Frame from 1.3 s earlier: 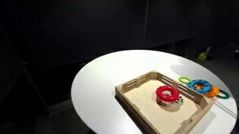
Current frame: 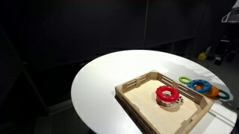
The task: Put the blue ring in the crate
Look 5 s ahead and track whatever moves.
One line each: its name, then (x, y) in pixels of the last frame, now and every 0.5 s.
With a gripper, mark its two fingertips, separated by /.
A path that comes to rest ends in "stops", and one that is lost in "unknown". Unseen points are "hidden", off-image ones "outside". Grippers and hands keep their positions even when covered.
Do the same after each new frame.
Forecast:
blue ring: (199, 86) (199, 86) (200, 87) (201, 87) (199, 84) (192, 77) (186, 74) (181, 74) (176, 77) (171, 82) (169, 87)
gripper: (228, 63)/(218, 65) (220, 73)/(209, 78) (214, 78)/(203, 83) (209, 84)/(204, 87) (205, 83)/(201, 84) (198, 76)/(194, 76) (192, 74)/(187, 74) (188, 74)/(183, 74) (183, 76)/(178, 76) (178, 81)/(173, 82) (179, 85)/(169, 87)

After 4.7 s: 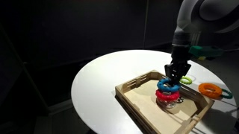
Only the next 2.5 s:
gripper: (176, 84)/(171, 85) (182, 84)/(170, 87) (188, 79)/(174, 81) (196, 66)/(183, 68) (210, 51)/(197, 54) (228, 32)/(214, 36)

